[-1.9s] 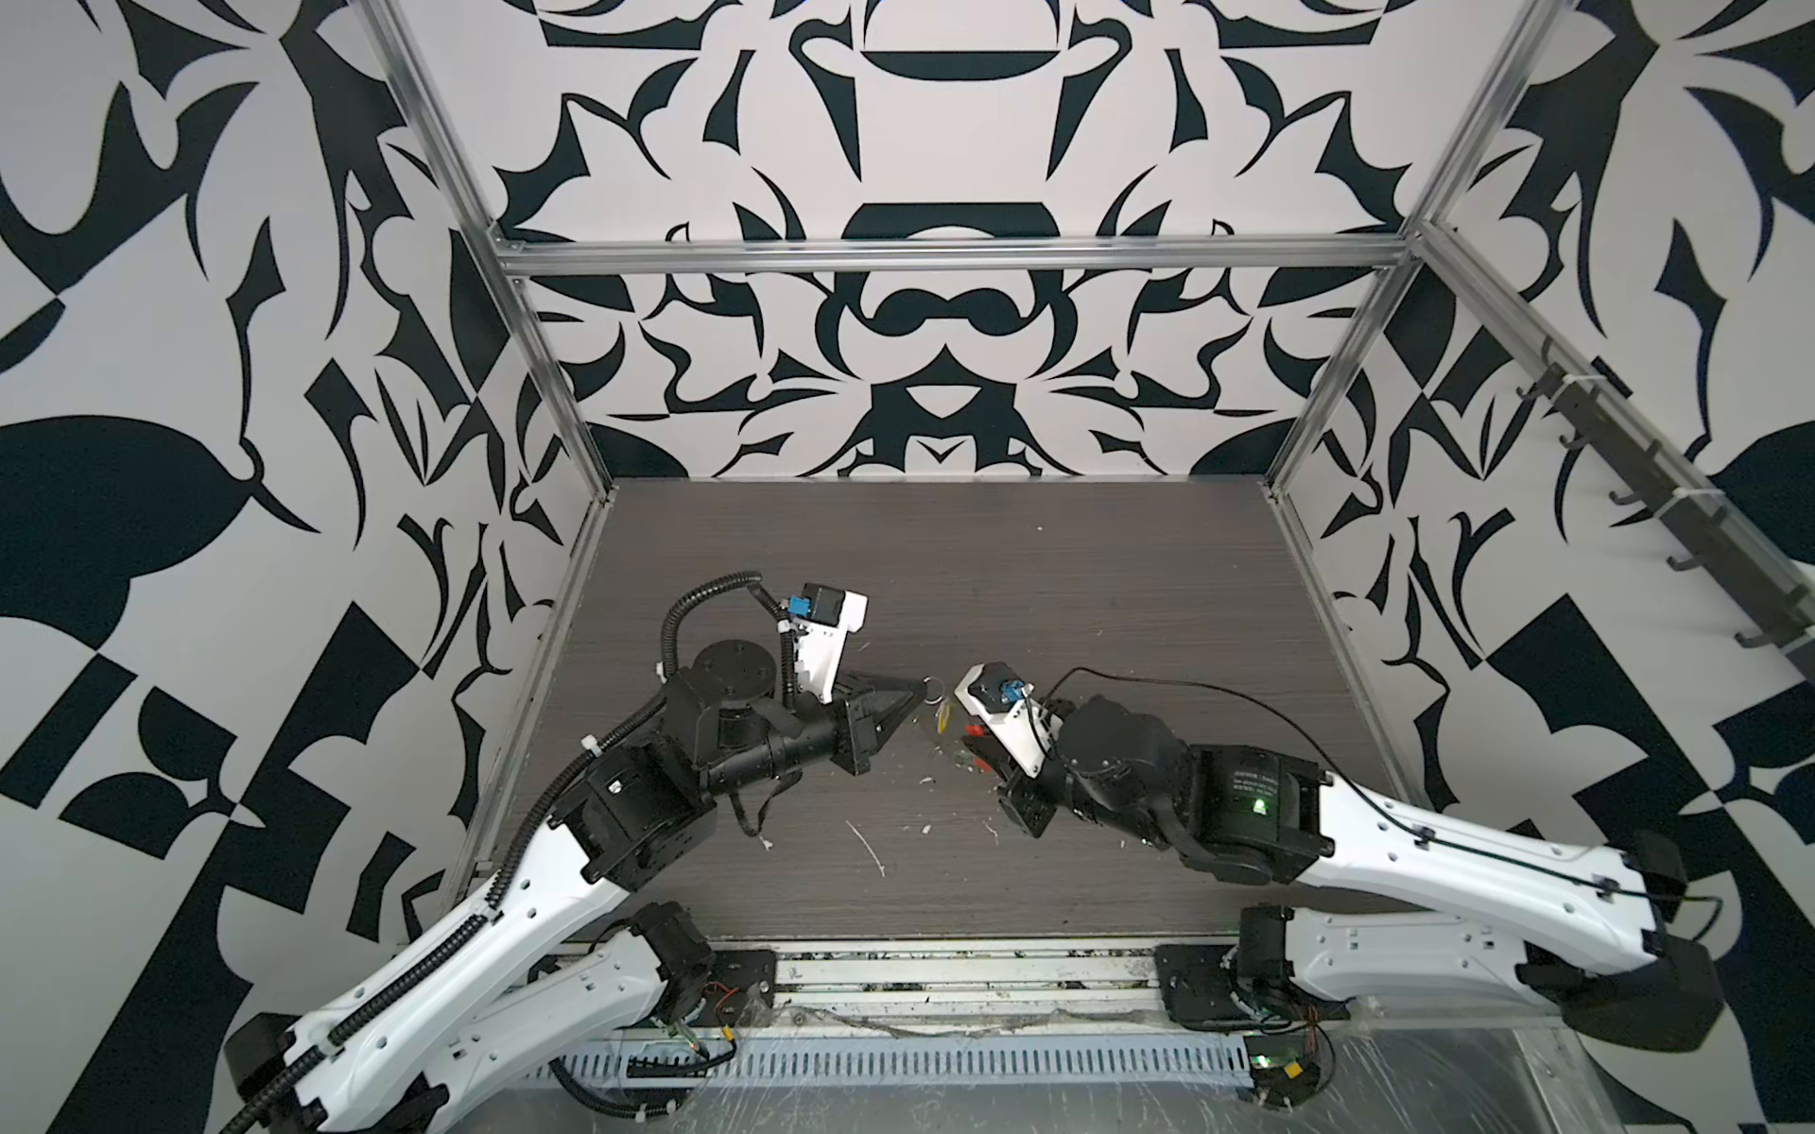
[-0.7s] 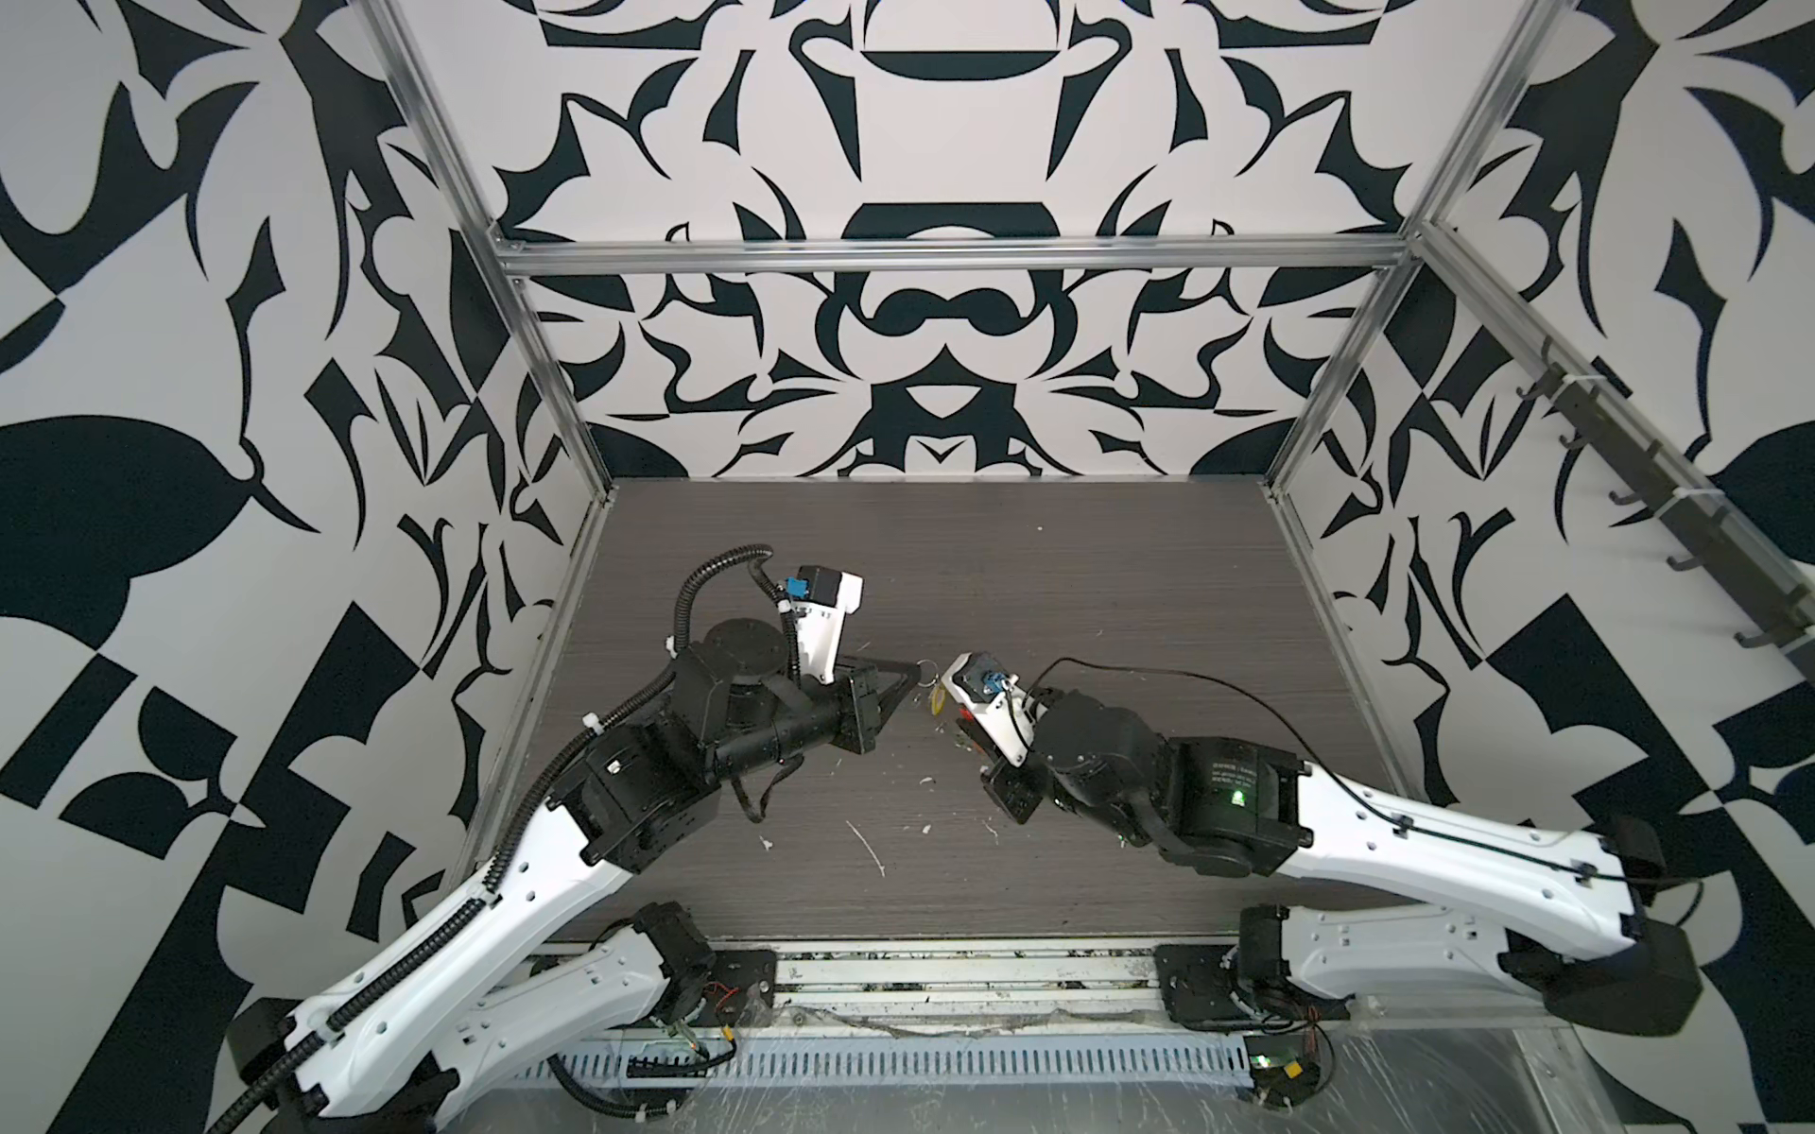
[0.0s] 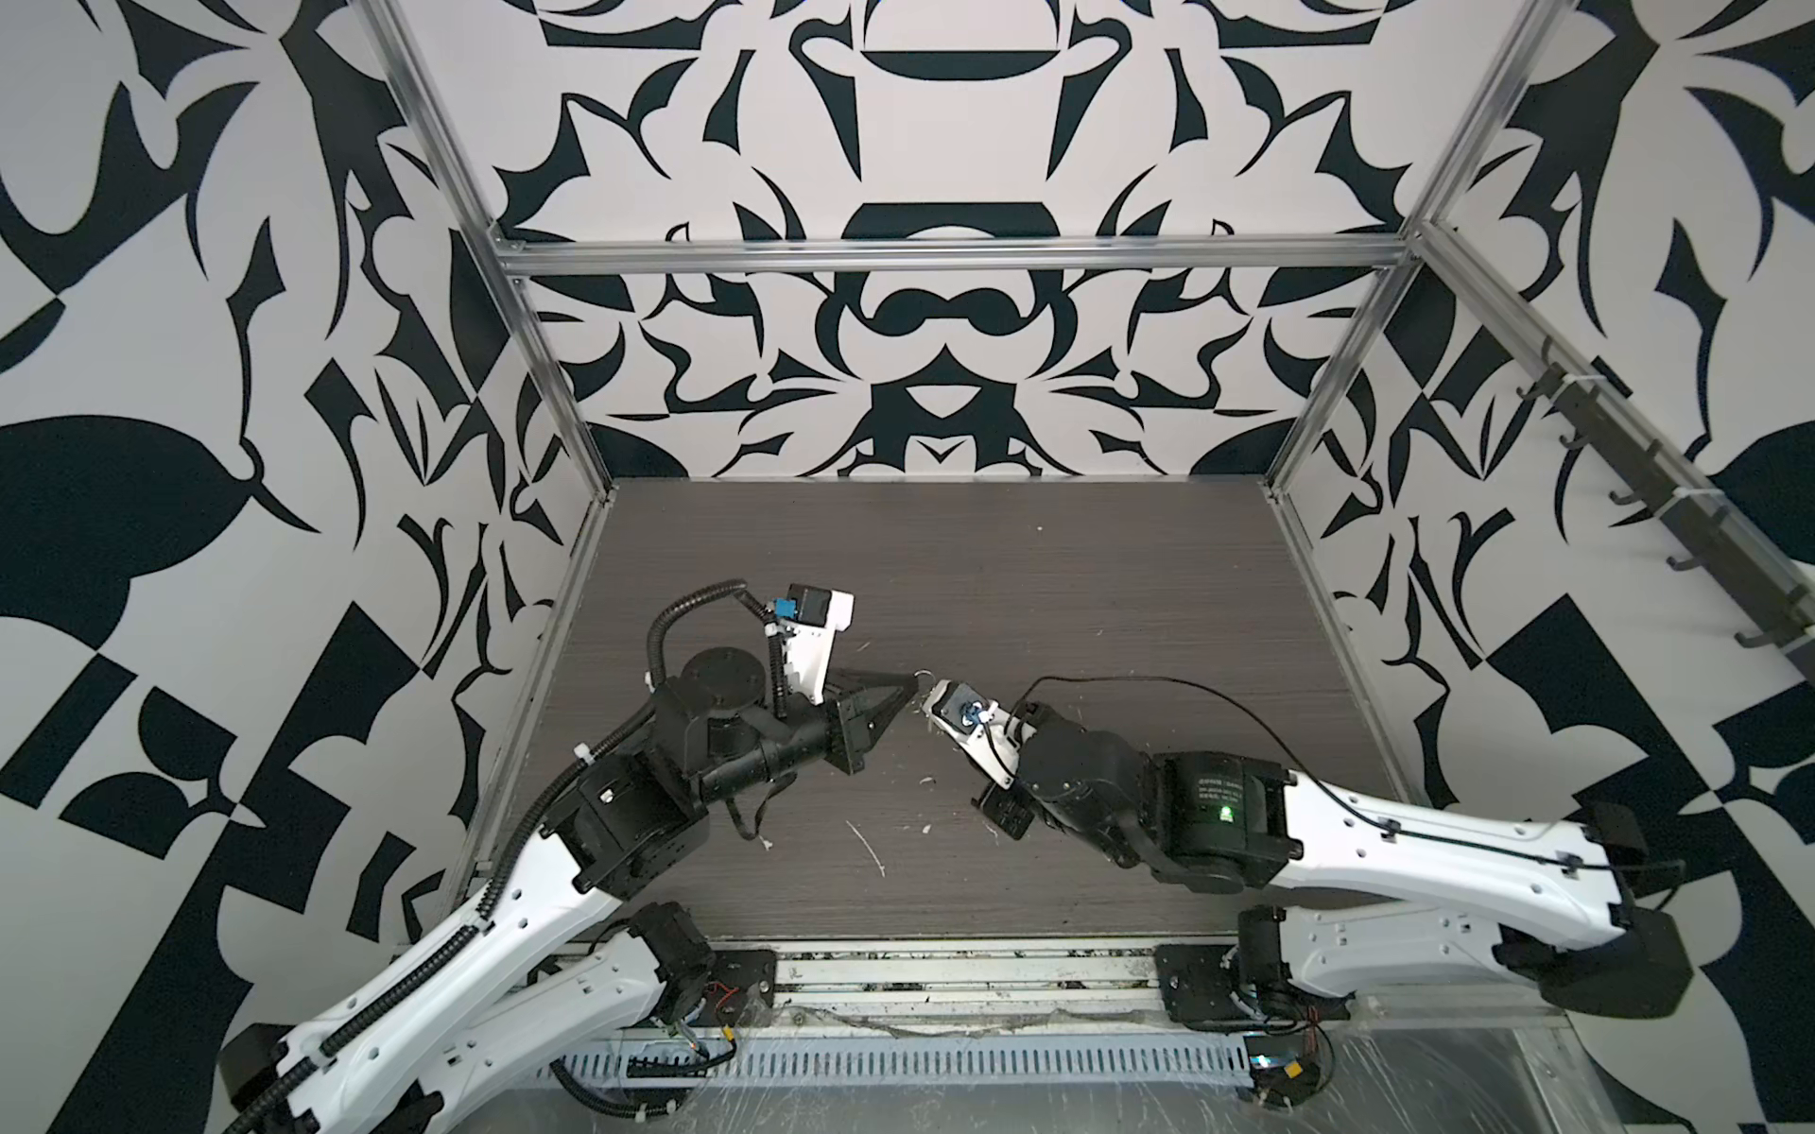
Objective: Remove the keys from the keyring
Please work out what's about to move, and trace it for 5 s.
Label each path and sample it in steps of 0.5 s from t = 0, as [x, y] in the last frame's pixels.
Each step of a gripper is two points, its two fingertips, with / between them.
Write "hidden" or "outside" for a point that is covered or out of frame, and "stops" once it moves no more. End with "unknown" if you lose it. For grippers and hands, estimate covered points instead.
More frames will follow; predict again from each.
keyring with colour-tagged keys: [953, 729] [944, 751] [907, 737] [917, 777] [919, 811] [912, 803] [908, 797] [917, 801] [914, 801] [915, 802] [942, 774]
robot's left gripper: [914, 681]/[915, 681] [914, 697]/[914, 697] [902, 703]/[903, 704] [907, 729]/[907, 730] [910, 744]/[910, 744] [909, 744]/[909, 746] [912, 742]/[912, 743] [909, 745]/[909, 746] [911, 750]/[912, 751] [912, 750]/[912, 751] [912, 734]/[917, 762]
robot's right gripper: [952, 738]/[954, 734] [935, 792]/[946, 765] [949, 814]/[958, 777] [943, 795]/[955, 759] [919, 785]/[930, 757] [917, 771]/[919, 767] [911, 773]/[913, 768] [934, 803]/[943, 769] [923, 786]/[935, 752] [922, 770]/[926, 759] [938, 752]/[938, 752]

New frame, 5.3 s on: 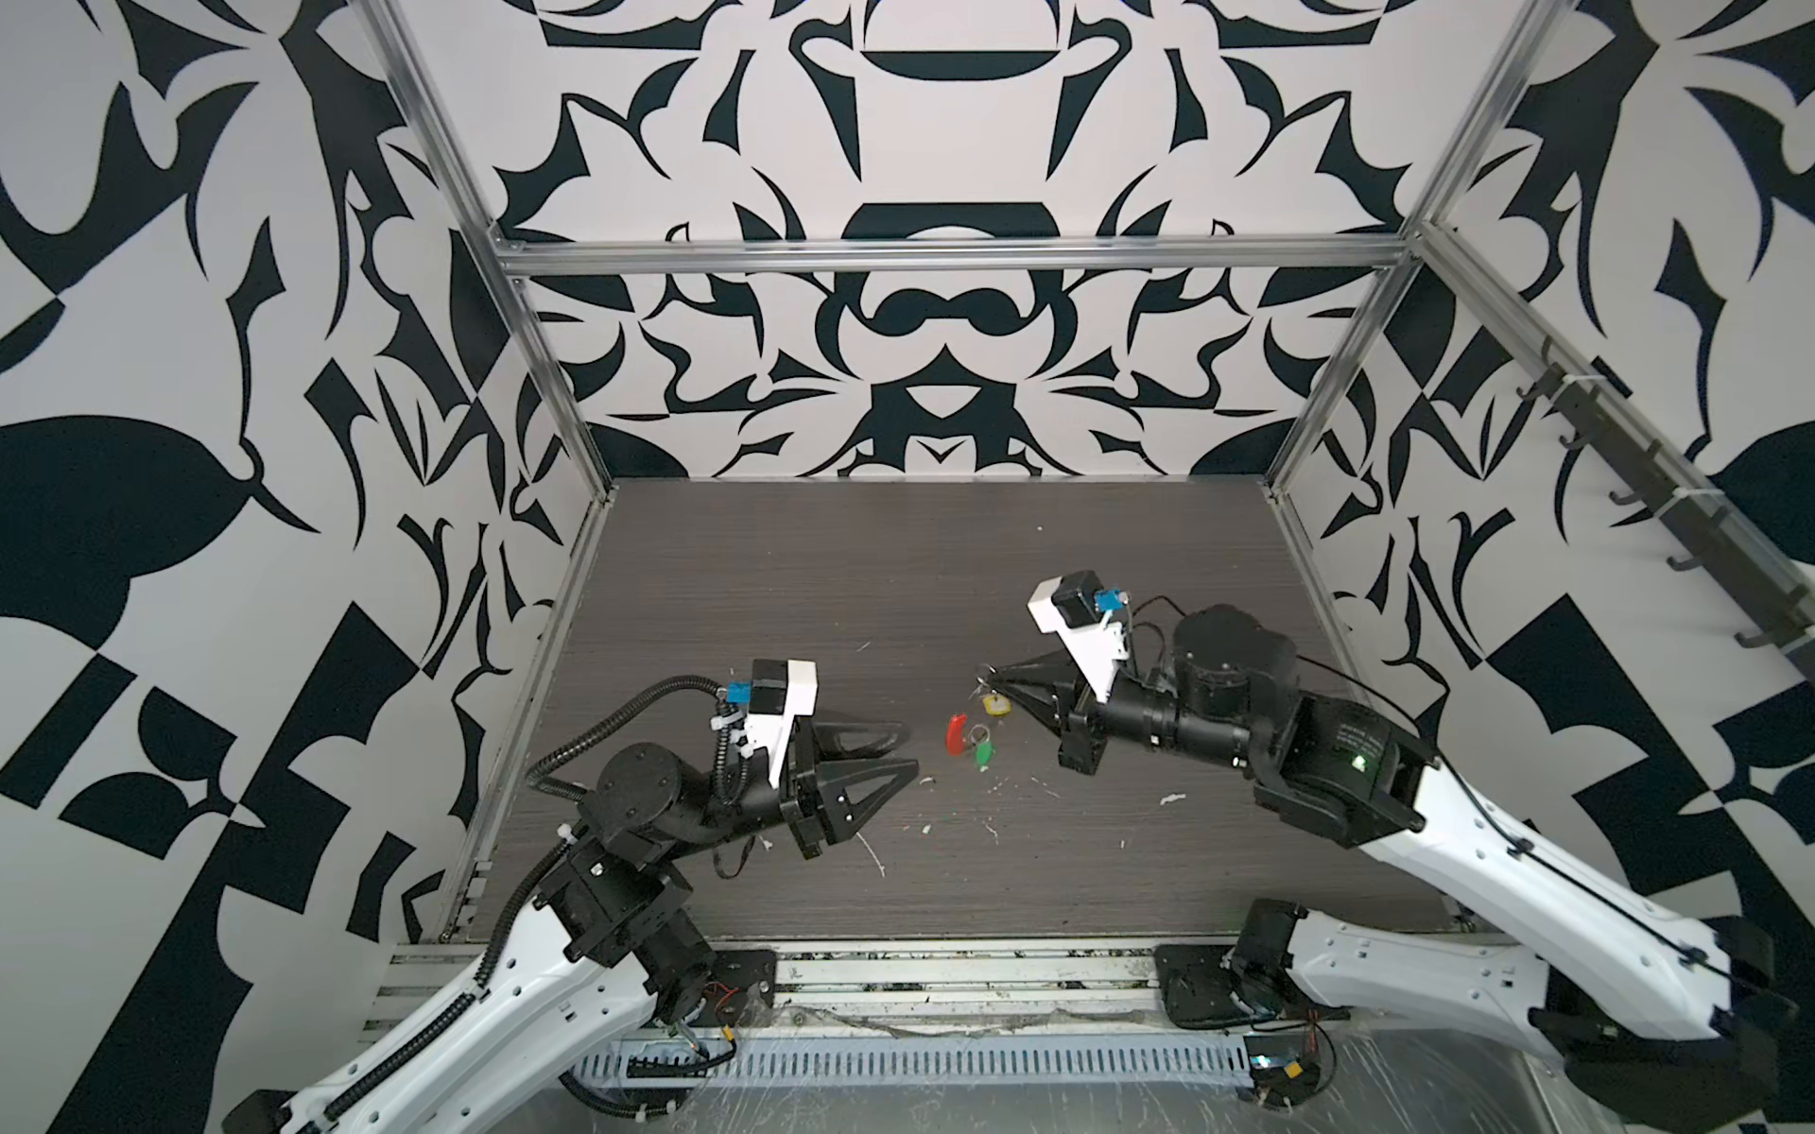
keyring with colour-tagged keys: [976, 723] [972, 777] [963, 822] [959, 816] [947, 780] [938, 770] [933, 777] [928, 784] stops
robot's left gripper: [911, 732]/[919, 766] [940, 742]/[948, 767] [958, 754]/[960, 768] [962, 766]/[963, 767] [937, 736]/[937, 737] [933, 727]/[933, 728] [931, 728]/[932, 729] [923, 730]/[924, 731] stops
robot's right gripper: [989, 682]/[989, 682] [980, 761]/[980, 761] [973, 773]/[973, 773] [972, 769]/[972, 769] [983, 756]/[988, 725] [955, 764]/[961, 729] [924, 768]/[925, 765] [935, 778]/[942, 750] [959, 767]/[973, 738] [936, 755]/[946, 722] [928, 760]/[931, 745]

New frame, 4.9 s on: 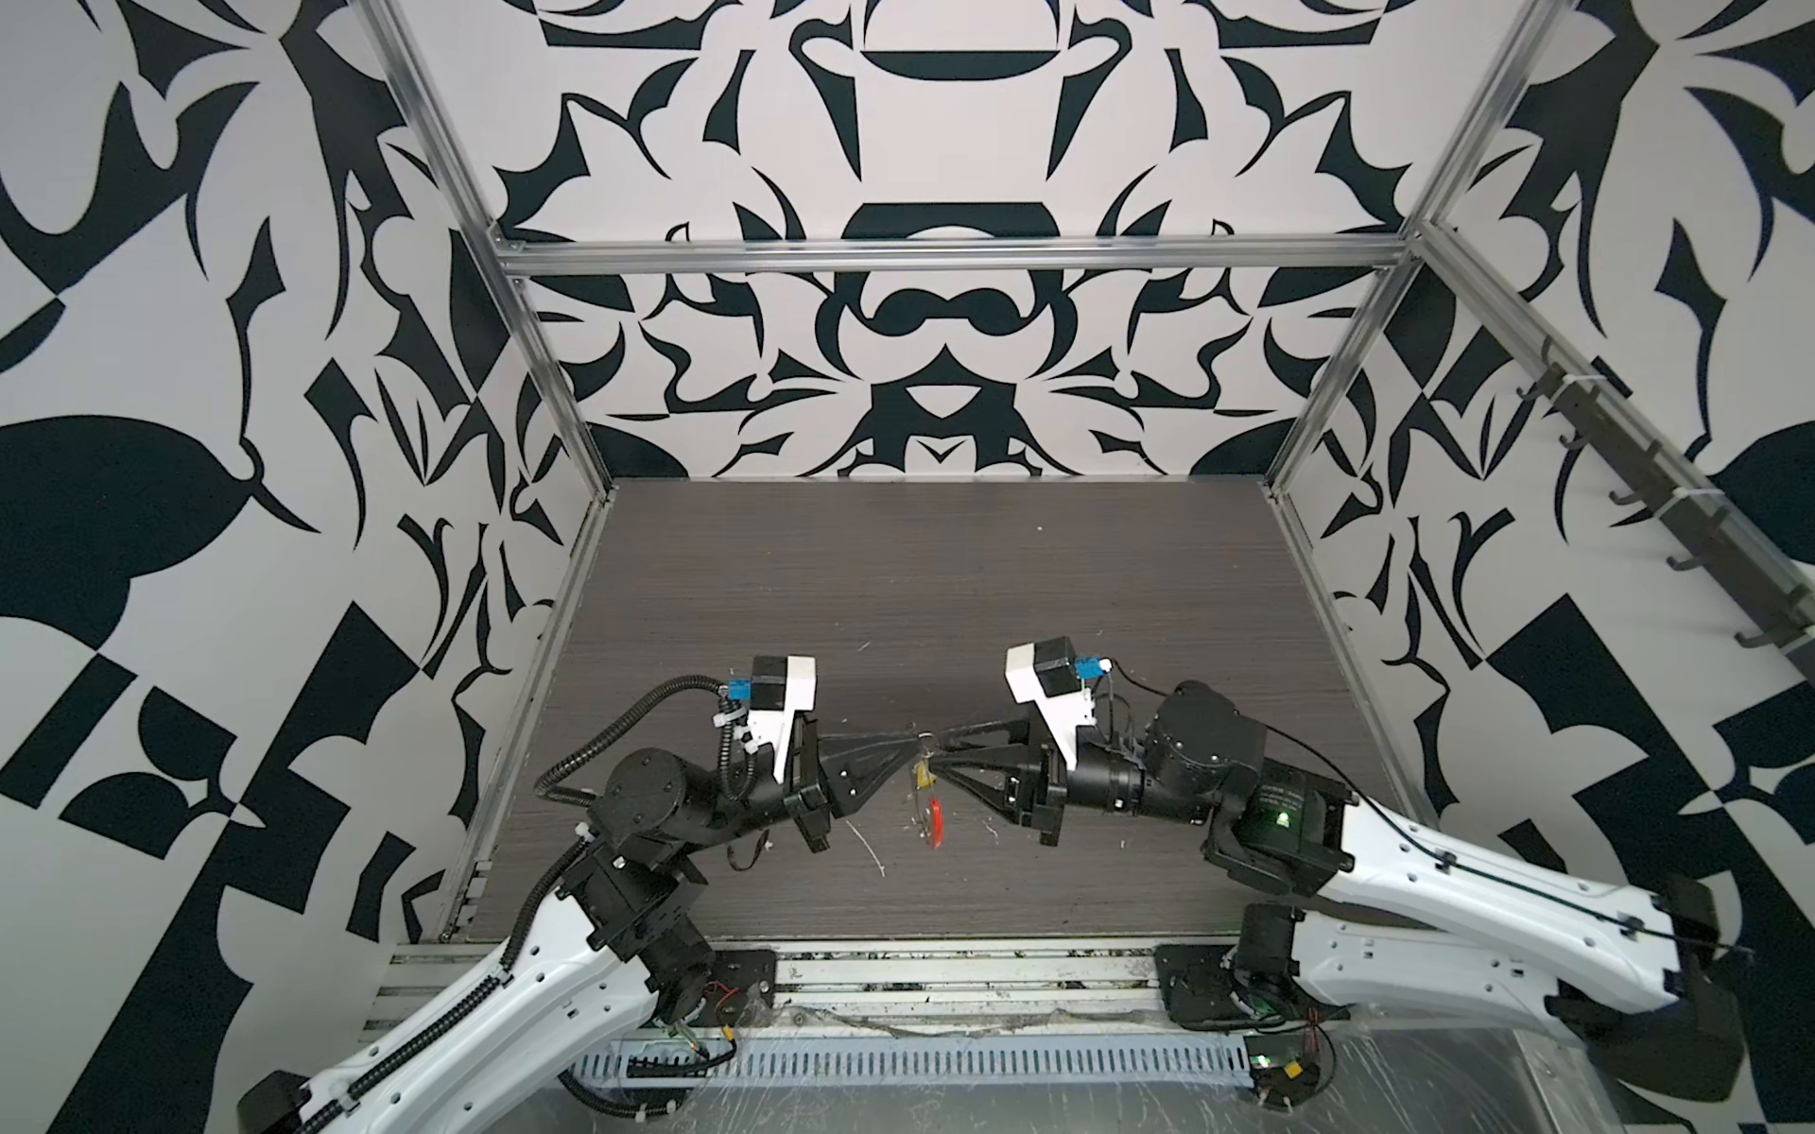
keyring with colour-tagged keys: [927, 791] [931, 795] [928, 794] [957, 784] [961, 813] [959, 811] [959, 806] [942, 794] [931, 788] [915, 783] [890, 776]
robot's left gripper: [919, 741]/[919, 741] [921, 742]/[921, 743] [918, 733]/[922, 749] [926, 738]/[932, 765] [950, 754]/[953, 770] [956, 759]/[957, 767] [955, 754]/[955, 755] [921, 732]/[921, 733] stops
robot's right gripper: [930, 763]/[934, 741] [927, 756]/[929, 748] [935, 745]/[935, 745] [968, 739]/[968, 739] [965, 769]/[965, 769] [961, 766]/[961, 766] [960, 759]/[960, 756] [970, 757]/[976, 724] [944, 766]/[949, 730] [930, 763]/[930, 763] [899, 770]/[899, 769]

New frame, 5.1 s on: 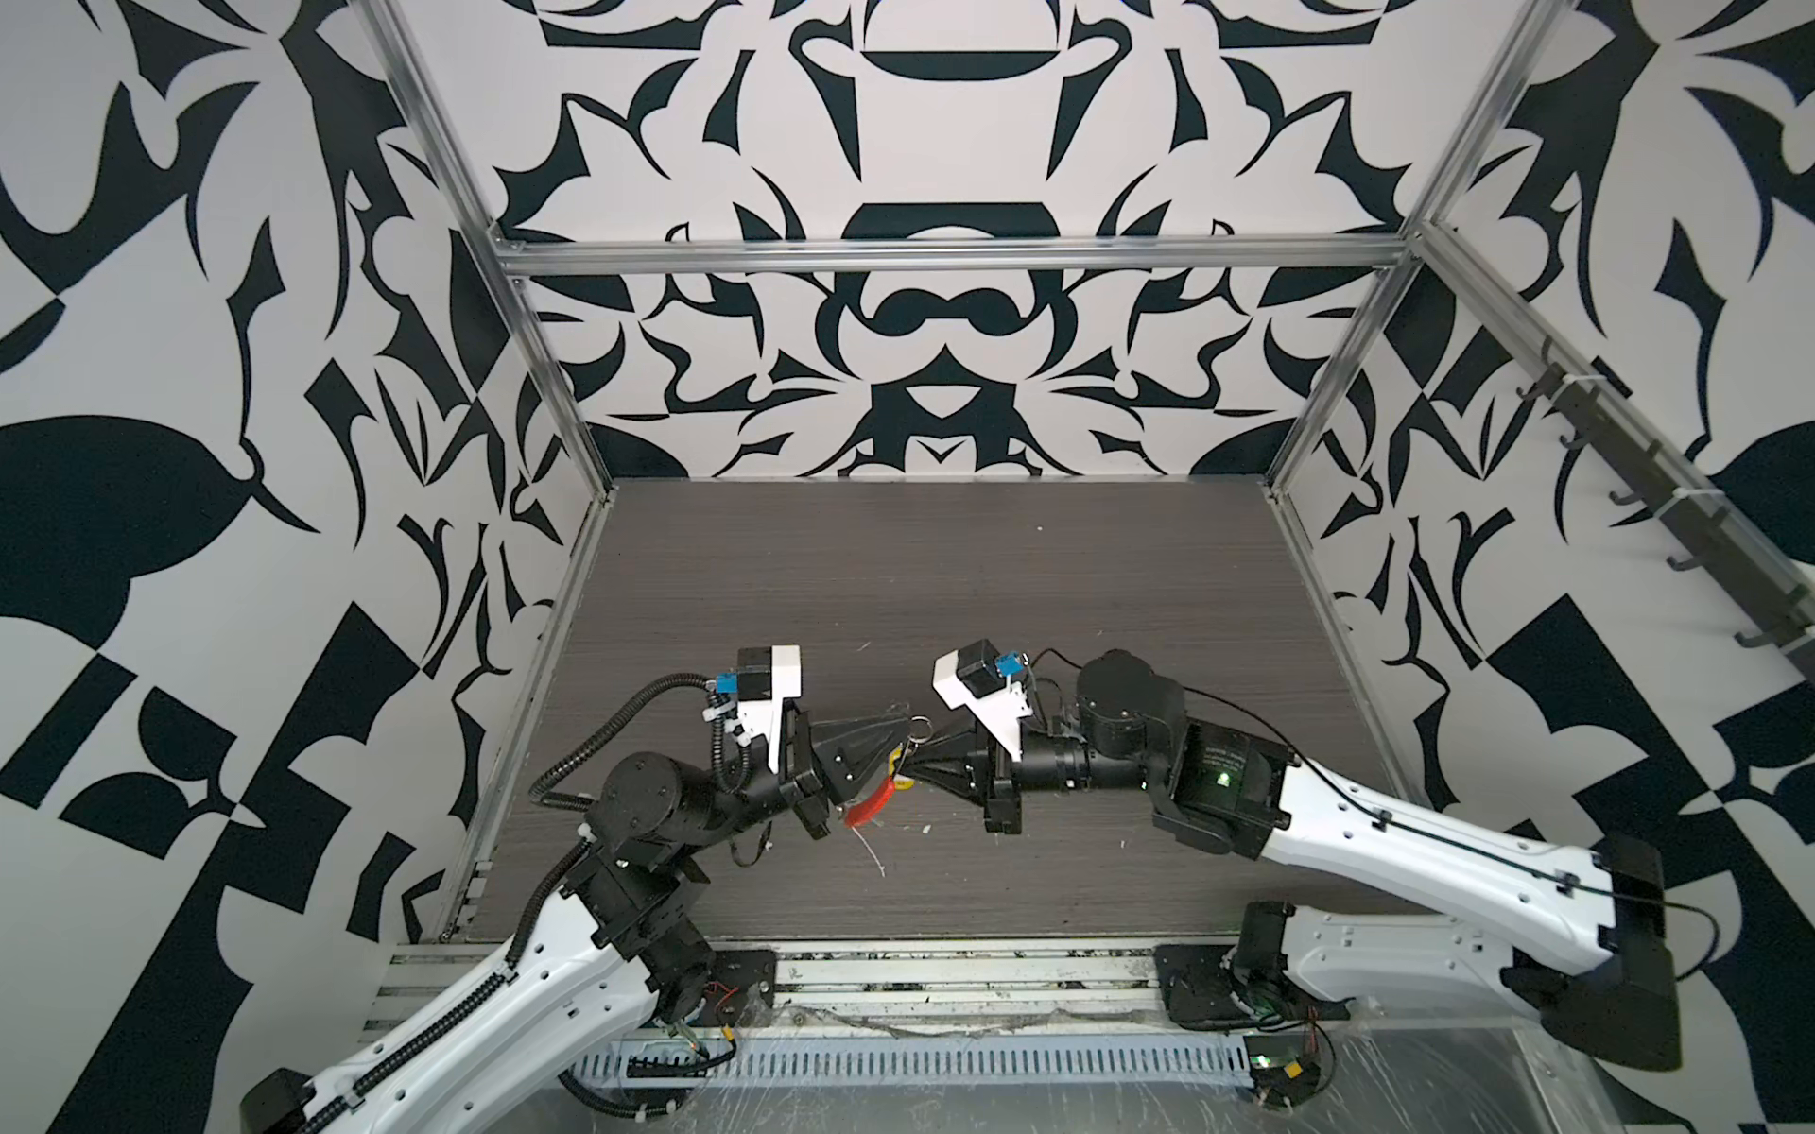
keyring with colour-tagged keys: [885, 774] [899, 777] [913, 782] [919, 792] [920, 779] [934, 781] [954, 795] [948, 797] [935, 800] [922, 802] [912, 782]
robot's left gripper: [912, 722]/[913, 723] [904, 729]/[904, 730] [905, 729]/[906, 730] [903, 729]/[904, 730] [904, 728]/[905, 730] [910, 727]/[918, 756] [945, 740]/[950, 755] [950, 750]/[952, 758] [948, 752]/[948, 753] [921, 748]/[922, 749] [917, 735]/[917, 736]
robot's right gripper: [895, 768]/[895, 767] [931, 791]/[937, 756] [921, 757]/[929, 727] [914, 749]/[918, 731] [918, 738]/[918, 738] [961, 716]/[961, 716] [965, 767]/[965, 767] [962, 753]/[962, 752] [956, 755]/[956, 754] [954, 766]/[961, 729] [924, 773]/[930, 738]

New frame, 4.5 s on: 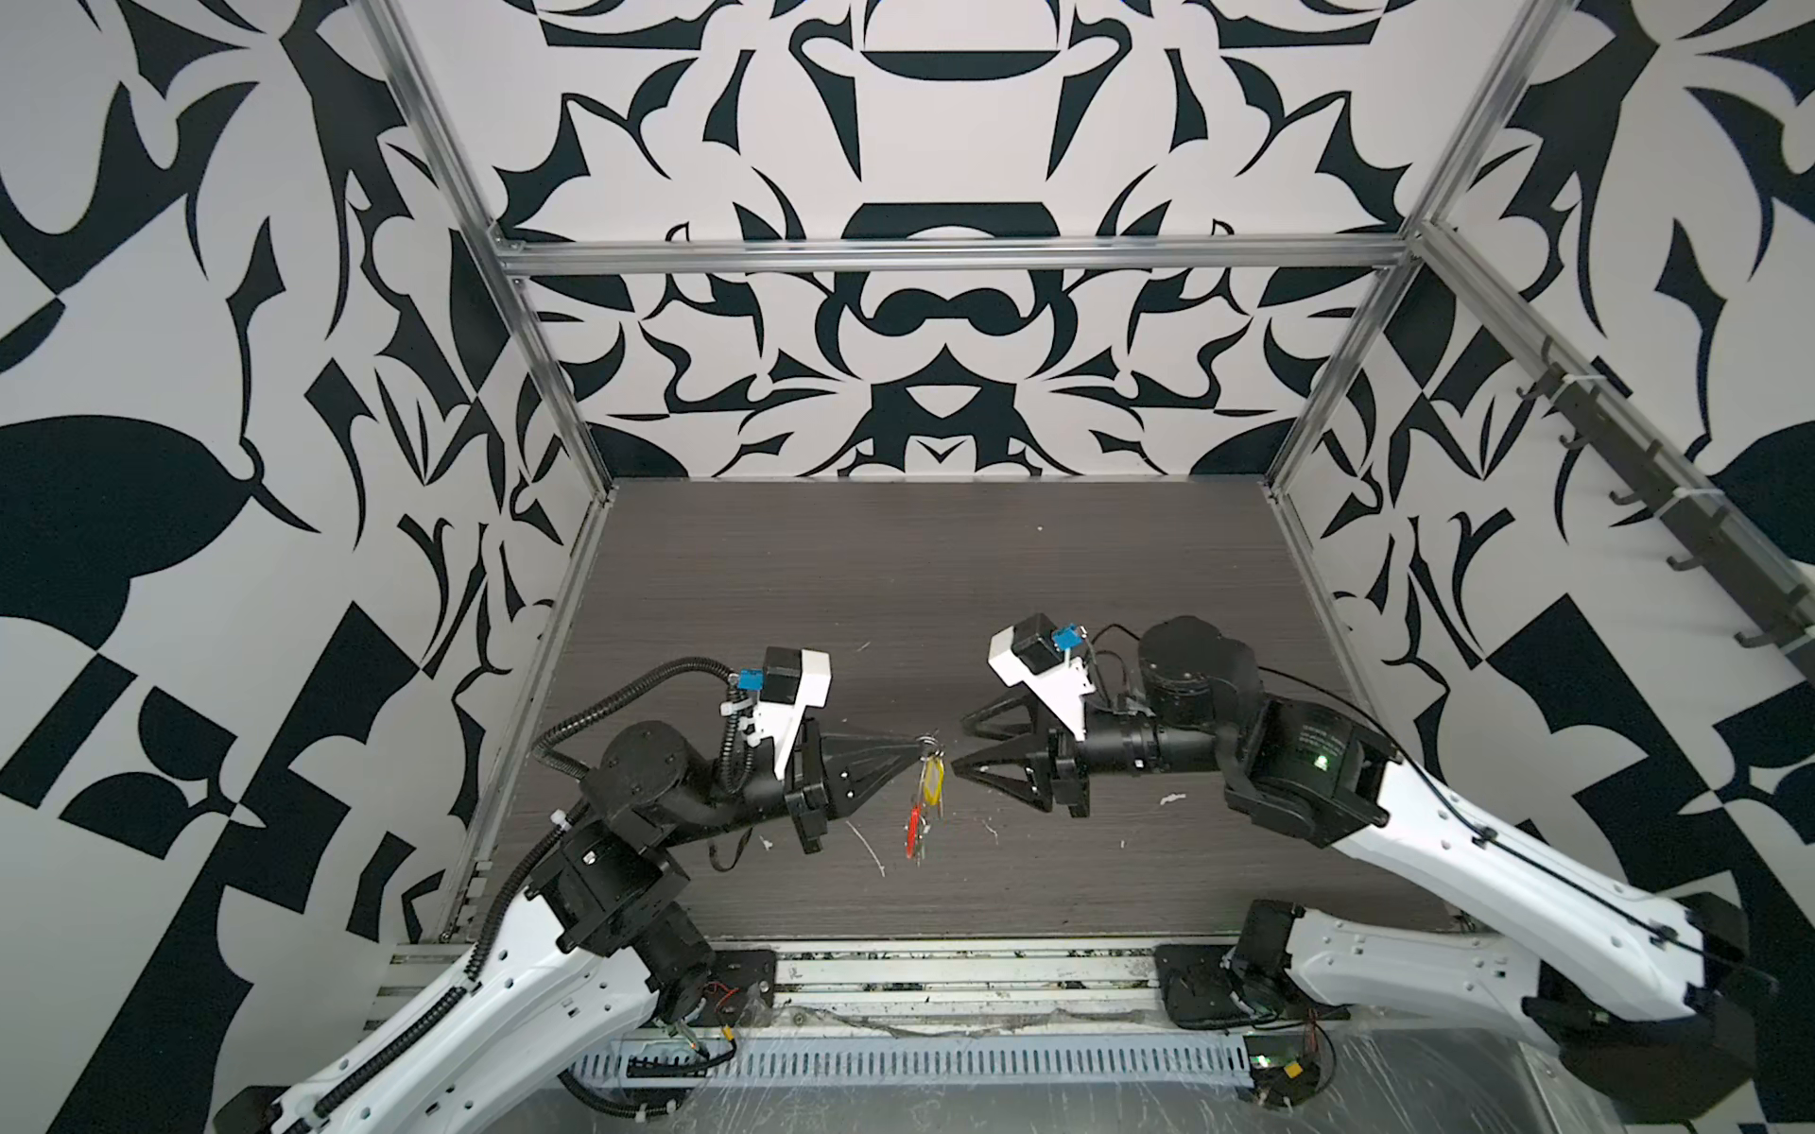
keyring with colour-tagged keys: [922, 802] [912, 782] [897, 773] [880, 771] [887, 778] [913, 790] [913, 797] [918, 813] [966, 782] [962, 825] [958, 822]
robot's right gripper: [954, 766]/[961, 729] [924, 773]/[930, 738] [924, 741]/[924, 741] [895, 762]/[895, 761] [894, 784]/[900, 762] [944, 767]/[950, 736] [919, 757]/[925, 738] [913, 751]/[913, 751] [958, 729]/[958, 729] [955, 773]/[955, 773] [949, 769]/[949, 769]

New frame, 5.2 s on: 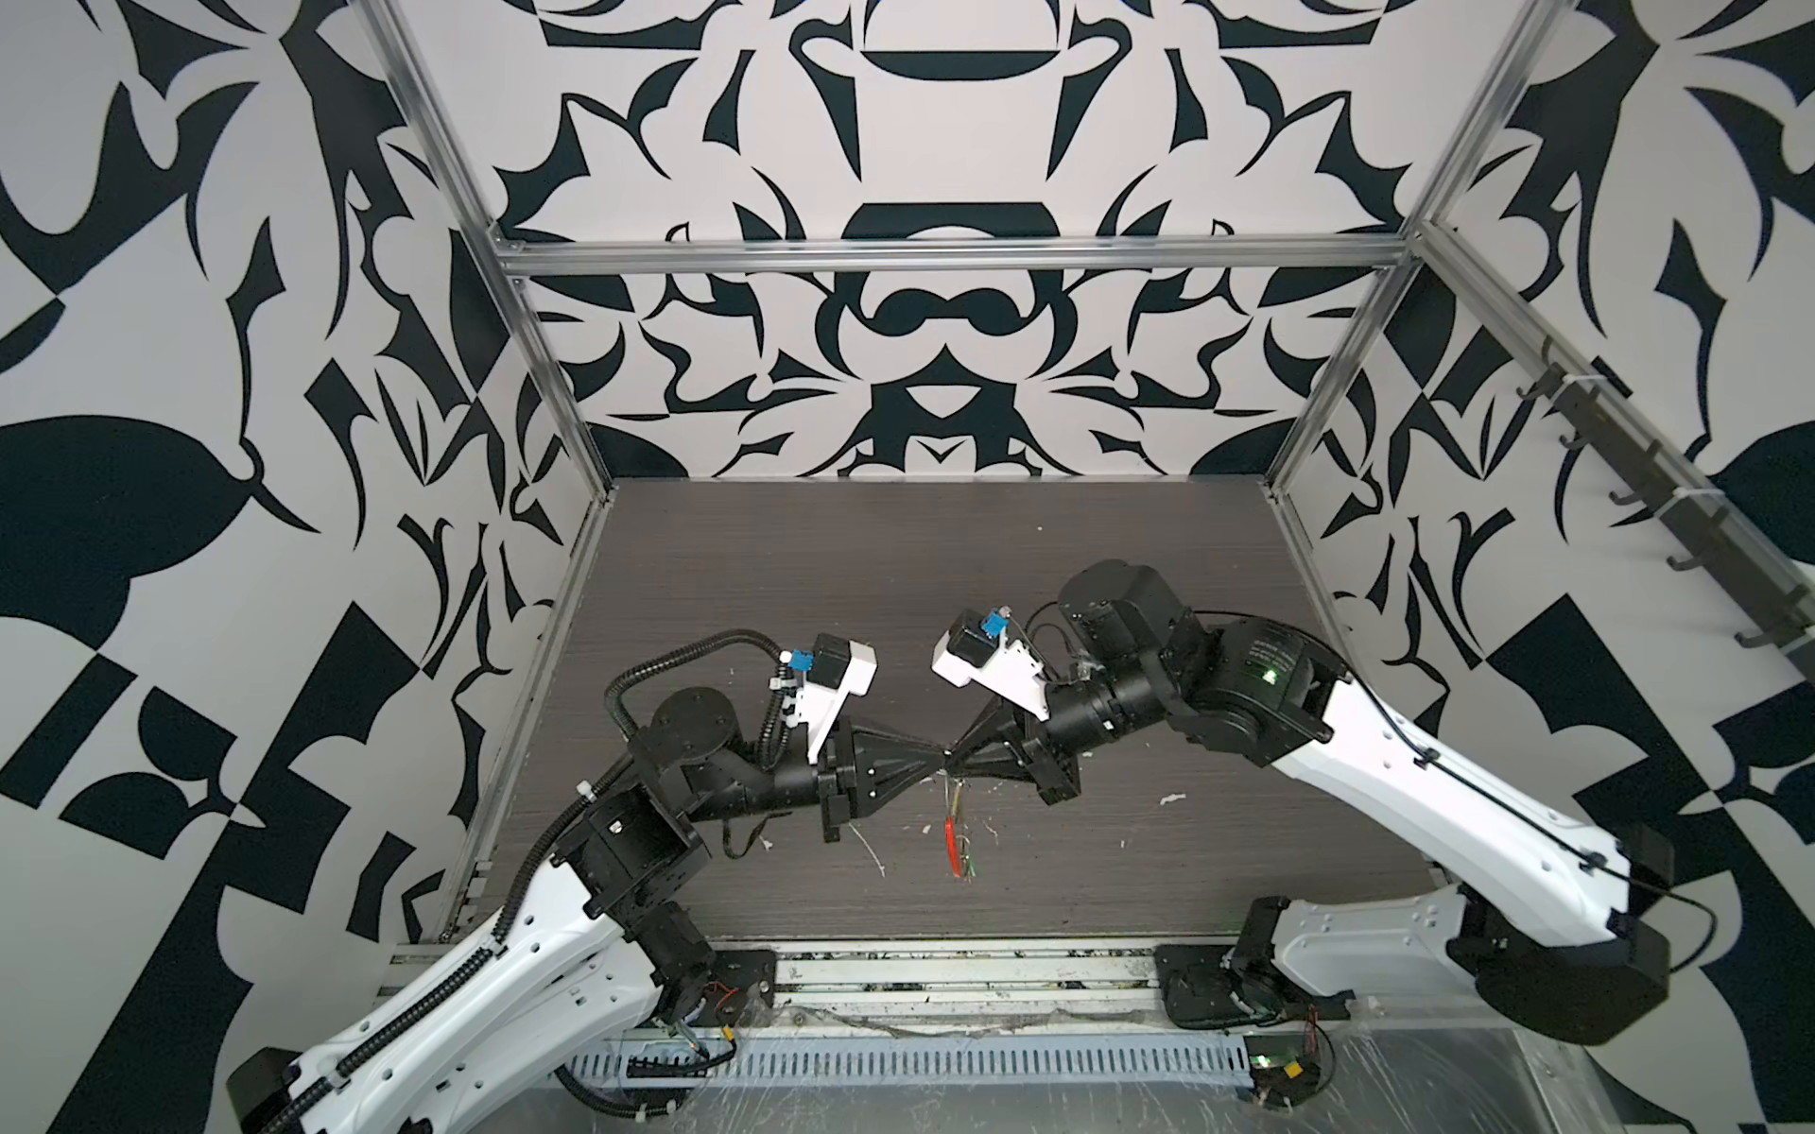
keyring with colour-tagged keys: [956, 819] [931, 799] [918, 786] [906, 779] [879, 778] [861, 779] [865, 785] stops
robot's left gripper: [943, 756]/[944, 761] [924, 748]/[924, 749] [910, 738]/[911, 739] [903, 732]/[904, 733] [884, 716]/[885, 717] [902, 729]/[902, 730] stops
robot's right gripper: [948, 768]/[948, 768] [947, 758]/[953, 728] [933, 772]/[940, 734] [915, 761]/[918, 749] [898, 764]/[898, 764] [883, 780]/[883, 779] [890, 795]/[890, 794] [870, 809]/[874, 792] [929, 816]/[934, 779] [912, 778]/[921, 747] [904, 759]/[912, 729]

